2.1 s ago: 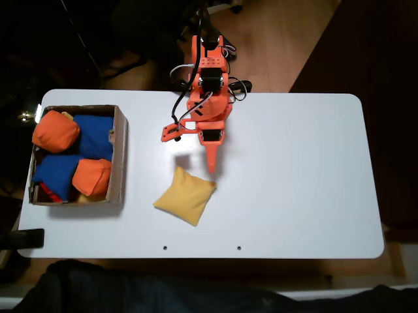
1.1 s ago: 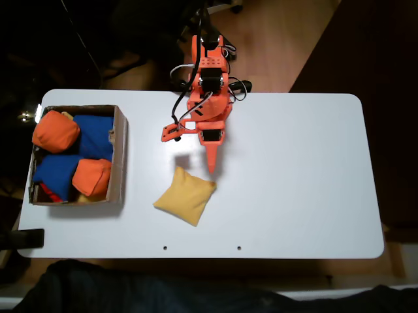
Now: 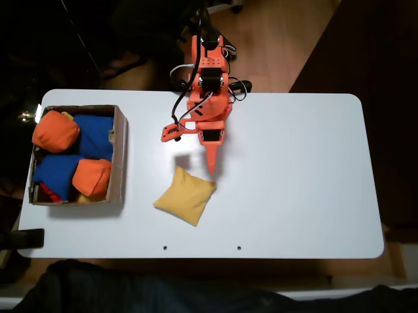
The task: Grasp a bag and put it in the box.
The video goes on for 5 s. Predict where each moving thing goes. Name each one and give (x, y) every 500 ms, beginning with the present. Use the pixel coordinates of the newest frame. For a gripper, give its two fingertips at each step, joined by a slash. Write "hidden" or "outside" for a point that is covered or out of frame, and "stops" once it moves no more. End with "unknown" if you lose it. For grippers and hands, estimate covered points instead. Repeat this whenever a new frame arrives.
gripper: (211, 158)/(210, 173) (211, 158)/(210, 173) (211, 158)/(210, 173) (211, 158)/(210, 173) (211, 158)/(210, 173) (211, 158)/(210, 173) (210, 158)/(208, 173) (207, 159)/(204, 175) (203, 163)/(199, 180) (199, 167)/(193, 187) (199, 165)/(193, 187)

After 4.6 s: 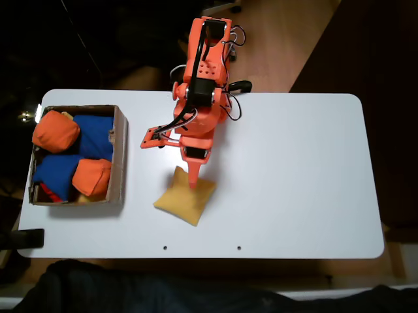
gripper: (199, 168)/(193, 188) (199, 164)/(193, 187) (194, 163)/(190, 187) (191, 166)/(188, 189) (188, 167)/(193, 189) (180, 173)/(191, 194) (177, 178)/(190, 198) (171, 188)/(187, 207) (168, 183)/(195, 207) (168, 179)/(197, 199) (171, 179)/(200, 197)

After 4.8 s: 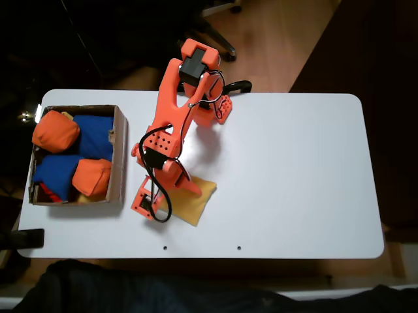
yellow bean bag: (185, 196) (185, 196) (185, 196) (181, 197) (177, 198) (172, 199) (169, 200) (164, 202) (155, 200) (137, 192) (110, 171)
gripper: (171, 177)/(200, 196) (171, 183)/(201, 200) (173, 185)/(202, 201) (173, 186)/(192, 197) (172, 189)/(181, 195) (169, 192)/(174, 196) (169, 193)/(172, 198) (166, 196)/(169, 200) (163, 193)/(163, 197) (145, 189)/(144, 192) (123, 169)/(119, 172)

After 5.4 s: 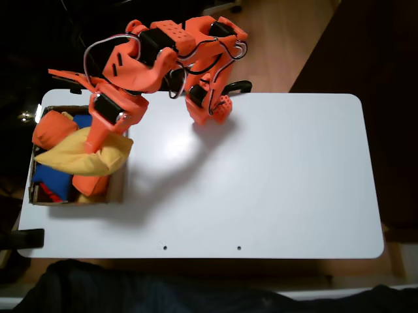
yellow bean bag: (87, 152) (68, 137) (61, 136) (62, 140) (63, 144) (66, 147) (69, 151) stops
gripper: (101, 153)/(94, 154) (80, 138)/(73, 139) (72, 136)/(64, 137) (68, 140)/(60, 142) (70, 143)/(62, 144) (64, 141)/(46, 145) (72, 142)/(34, 152) (80, 141)/(36, 151) (97, 152)/(57, 162) (114, 157)/(72, 159) (147, 164)/(113, 168)

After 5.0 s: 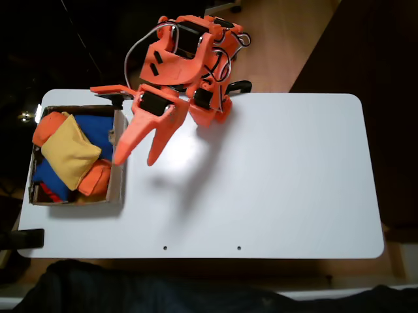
gripper: (147, 164)/(113, 168) (178, 172)/(161, 178) (194, 173)/(184, 180) (202, 172)/(202, 172) (207, 170)/(207, 170) (208, 167)/(208, 167) (209, 163)/(209, 163) (209, 159)/(209, 159) (210, 158)/(210, 158) stops

